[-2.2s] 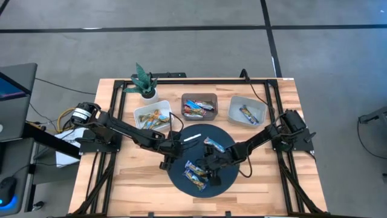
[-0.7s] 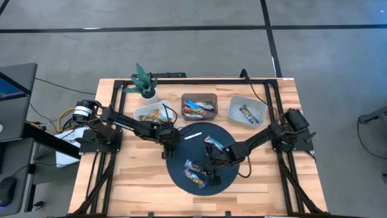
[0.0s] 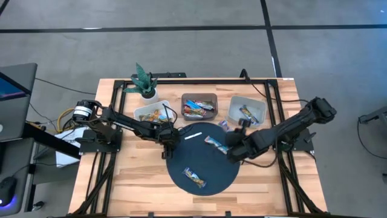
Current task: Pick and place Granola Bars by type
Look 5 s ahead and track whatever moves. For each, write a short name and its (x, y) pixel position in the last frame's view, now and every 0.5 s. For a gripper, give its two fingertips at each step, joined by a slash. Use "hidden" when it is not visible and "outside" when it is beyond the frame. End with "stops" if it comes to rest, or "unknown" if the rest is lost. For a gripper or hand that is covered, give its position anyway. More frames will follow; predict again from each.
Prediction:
dark blue granola bar: (227, 129) (241, 111) hidden hidden (241, 115) stops
light blue granola bar: (216, 145) (216, 145) (216, 145) (216, 145) (216, 145) (216, 145) (216, 145) (215, 146) (214, 148) (214, 150) (206, 150)
robot's right gripper: (230, 135)/(230, 133) (244, 117)/(245, 115) (244, 113)/(245, 111) (249, 113)/(250, 110) (242, 116)/(246, 108) (221, 140)/(223, 131) (220, 146)/(222, 138) (217, 152)/(219, 144) (215, 151)/(218, 144) (214, 153)/(215, 147) (209, 151)/(209, 150)

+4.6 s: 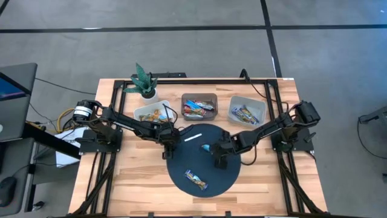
light blue granola bar: (213, 151) (204, 150) (196, 147) (190, 148) (186, 146) (185, 142) stops
robot's right gripper: (213, 153)/(214, 149) (205, 151)/(204, 151) (197, 147)/(197, 146) (188, 147)/(188, 147) (188, 149)/(188, 144) (199, 150)/(198, 141) (210, 157)/(210, 149) stops

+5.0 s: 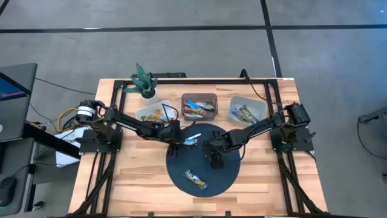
light blue granola bar: (186, 142) (186, 142) (186, 141) (188, 144) (183, 141) (166, 126) (156, 117) stops
robot's left gripper: (184, 138)/(183, 145) (182, 138)/(182, 144) (182, 138)/(182, 143) (184, 140)/(184, 143) (181, 135)/(181, 138) (163, 124)/(164, 126) (151, 116)/(152, 118) (149, 114)/(153, 119) (154, 116)/(158, 122) (162, 126)/(164, 132) (161, 126)/(164, 132)
robot's right gripper: (208, 155)/(208, 148) (208, 154)/(207, 148) (208, 154)/(207, 148) (208, 154)/(207, 148) (208, 154)/(207, 148) (207, 154)/(207, 148) (207, 154)/(206, 148) (207, 154)/(206, 149) (207, 154)/(206, 149) (205, 154)/(205, 149) (198, 168)/(197, 162)

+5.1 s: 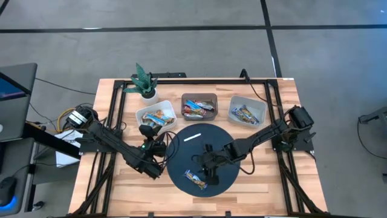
dark blue granola bar: (195, 180) (195, 180) (195, 180) (195, 180) (195, 180) (195, 180) (195, 179) (195, 179) (196, 176) (206, 162) (222, 144)
robot's left gripper: (161, 126)/(164, 132) (161, 126)/(164, 132) (161, 131)/(163, 138) (178, 155)/(176, 162) stops
robot's right gripper: (198, 171)/(197, 165) (197, 183)/(195, 173) (192, 183)/(192, 171) (192, 186)/(193, 174) (190, 189)/(192, 176) (193, 185)/(195, 173) (194, 183)/(196, 173) (195, 179)/(196, 176) (195, 179)/(195, 176) (207, 163)/(207, 160) (223, 139)/(223, 137)

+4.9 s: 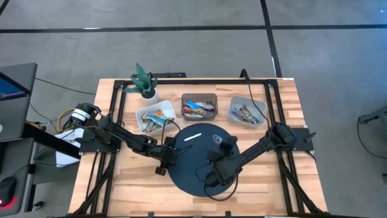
dark blue granola bar: (222, 144) hidden hidden hidden hidden hidden (242, 111) stops
robot's left gripper: (177, 156)/(175, 164) (177, 156)/(175, 164) (178, 156)/(176, 163) (179, 156)/(176, 163) (179, 156)/(176, 163) (185, 155)/(182, 163) (197, 141)/(196, 150) (176, 127)/(175, 138) (153, 115)/(152, 125) (135, 110)/(136, 120) (128, 106)/(129, 116)
robot's right gripper: (223, 142)/(223, 141) (234, 123)/(235, 121) (246, 116)/(247, 114) (248, 111)/(251, 109) (241, 111)/(248, 105) (228, 124)/(234, 115) (233, 129)/(238, 119) (231, 134)/(230, 121) (228, 123)/(228, 111) (225, 122)/(225, 109) (223, 115)/(224, 103)

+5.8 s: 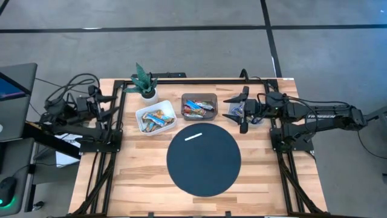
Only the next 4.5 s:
robot's left gripper: (119, 97)/(121, 106) (131, 110)/(131, 120) (140, 117)/(140, 126) (140, 116)/(141, 125) (142, 116)/(143, 125) (143, 117)/(143, 126) (146, 120)/(146, 129) (147, 125)/(146, 134) (146, 115)/(147, 124) (150, 117)/(151, 125)
robot's right gripper: (223, 114)/(223, 102) (225, 112)/(225, 101) (233, 117)/(232, 106) (243, 128)/(242, 116) (249, 128)/(248, 116) (244, 132)/(243, 121) (244, 137)/(242, 126) stops

